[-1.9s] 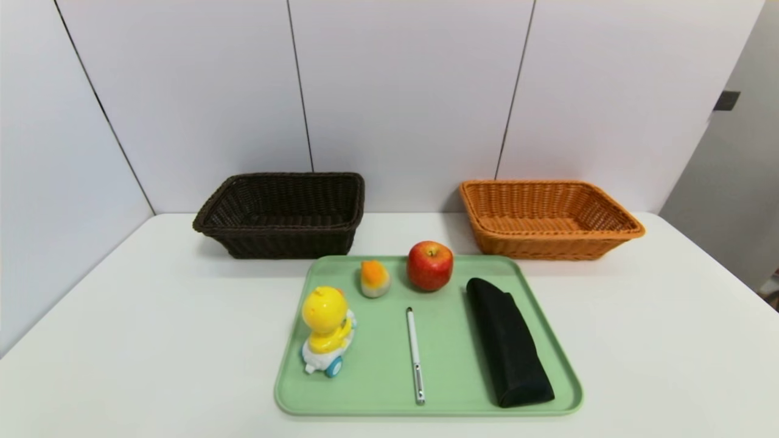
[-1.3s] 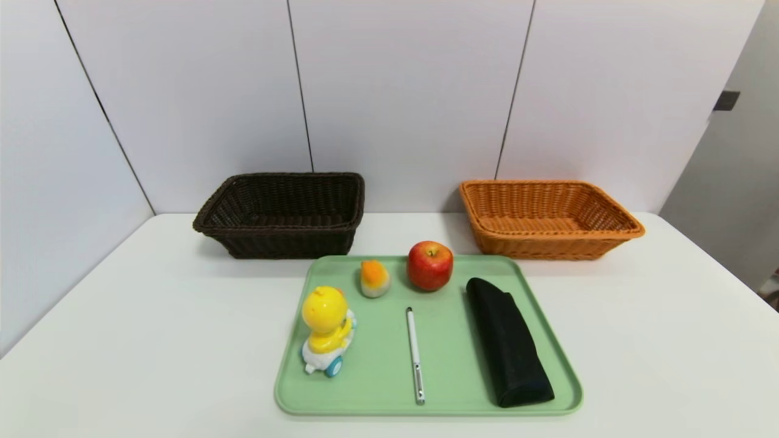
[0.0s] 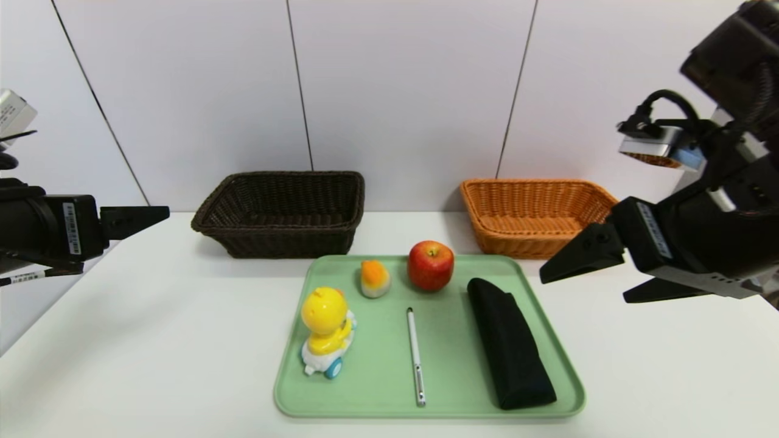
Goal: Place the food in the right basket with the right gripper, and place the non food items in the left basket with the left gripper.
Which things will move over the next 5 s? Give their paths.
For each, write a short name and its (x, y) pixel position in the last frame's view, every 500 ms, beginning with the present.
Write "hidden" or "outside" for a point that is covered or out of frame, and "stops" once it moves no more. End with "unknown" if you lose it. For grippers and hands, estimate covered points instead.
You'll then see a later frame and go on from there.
black fabric pouch: (509, 343) (509, 343) (509, 343) (509, 343) (509, 343) (506, 332) (516, 303) (508, 229) (426, 126) (356, 55) (333, 115)
robot's left gripper: (108, 212) (143, 225) (147, 239) (139, 242) (131, 252) (120, 264) (109, 265) (107, 271) (94, 252) (93, 257) (92, 274)
robot's right gripper: (606, 276) (537, 297) (519, 318) (511, 331) (510, 335) (511, 338) (526, 311) (543, 246) (444, 86) (364, 78) (339, 130)

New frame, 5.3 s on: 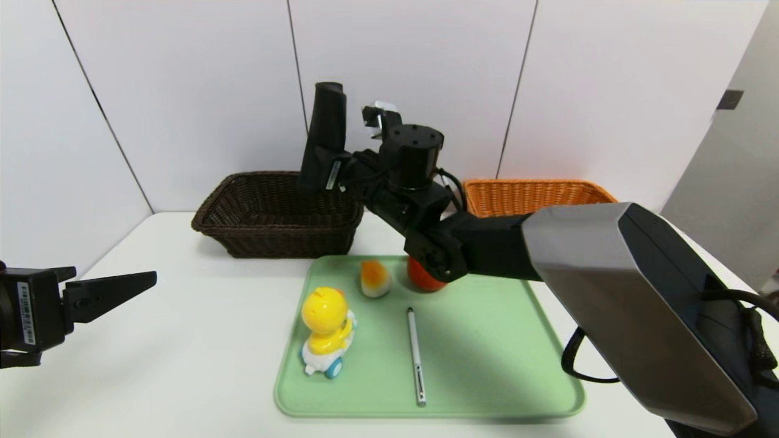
black fabric pouch: (321, 147) (323, 177) (330, 205) stops
robot's left gripper: (93, 279) (94, 283) (91, 284) (85, 281) (85, 276) (71, 272) (51, 295) (50, 297) (56, 305) stops
robot's right gripper: (337, 149) (338, 164) (343, 154) (361, 62) (419, 100) (482, 230) (465, 249) (450, 246) (434, 252) (433, 260) (436, 261)

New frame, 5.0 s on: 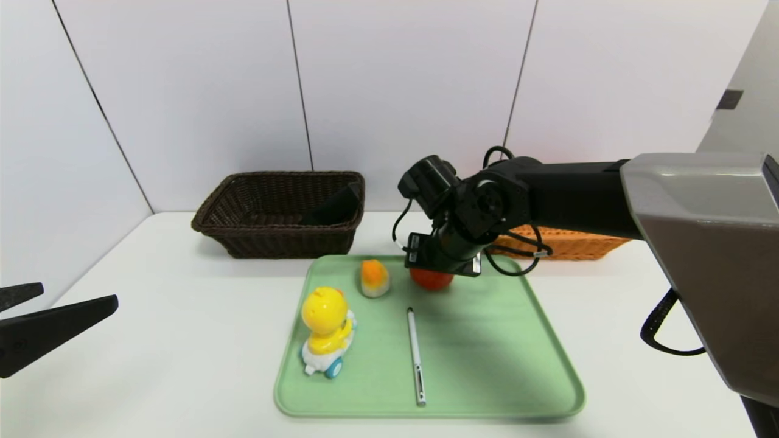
red apple: (431, 265) (430, 227) (527, 144) (551, 165) (542, 189) (531, 212) stops
robot's left gripper: (54, 302) (50, 305) (53, 309) (57, 313) (58, 318) (57, 319) (58, 320) (61, 327) (59, 332) (60, 343) (59, 350)
robot's right gripper: (436, 261) (427, 229) (534, 139) (559, 159) (541, 199) (536, 209) (538, 195) (515, 158) (443, 204) (413, 251) (392, 264)

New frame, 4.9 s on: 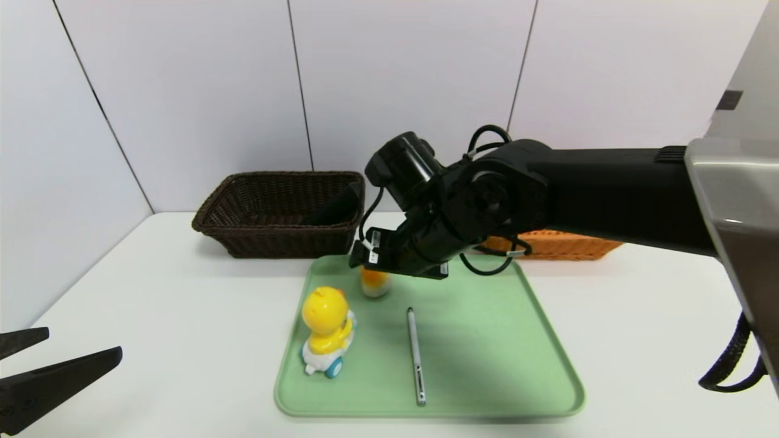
small orange and white pastry: (375, 279) (375, 279) (375, 279) (375, 279) (378, 274) (400, 242) (432, 207) (519, 162) (575, 164) (573, 183) (571, 203)
robot's left gripper: (59, 349) (59, 350) (59, 354) (59, 355) (60, 355) (61, 355) (61, 356) (64, 360) stops
robot's right gripper: (395, 260) (386, 269) (381, 273) (382, 273) (382, 276) (389, 263) (429, 205) (522, 158) (582, 162) (580, 185) (577, 192)

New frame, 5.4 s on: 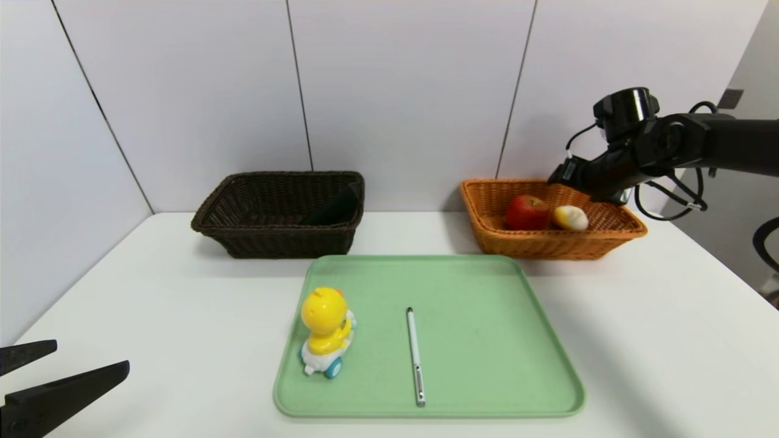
robot's left gripper: (68, 363) (70, 349) (68, 339) (77, 321) (137, 364) (136, 397) (146, 380) (179, 373) (178, 355) (209, 371) (229, 371)
robot's right gripper: (577, 189) (587, 167) (598, 151) (627, 156) (670, 154) (655, 173) (684, 215) (706, 207) (705, 230) (702, 241) (701, 245)

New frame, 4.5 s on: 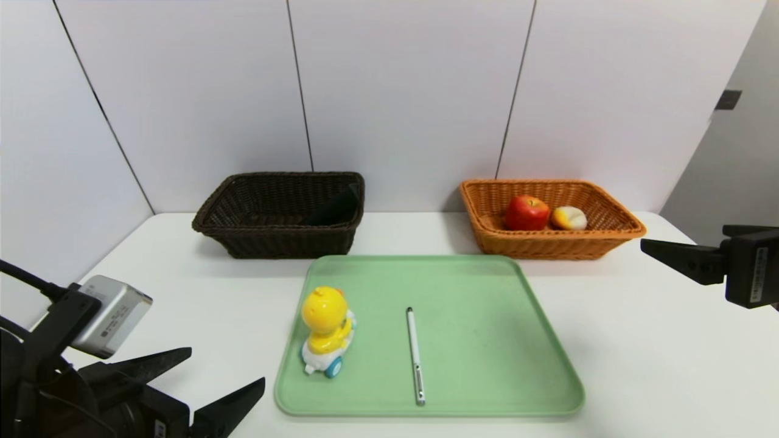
robot's left gripper: (211, 370) (232, 370) (254, 371) (283, 367) (303, 355) (310, 364) (320, 357) (328, 354) (328, 359) (325, 349) (325, 330)
robot's right gripper: (702, 241) (701, 245) (703, 249) (702, 252) (701, 257) (701, 262) (702, 266) (702, 269) (702, 277) (706, 288) (708, 289)

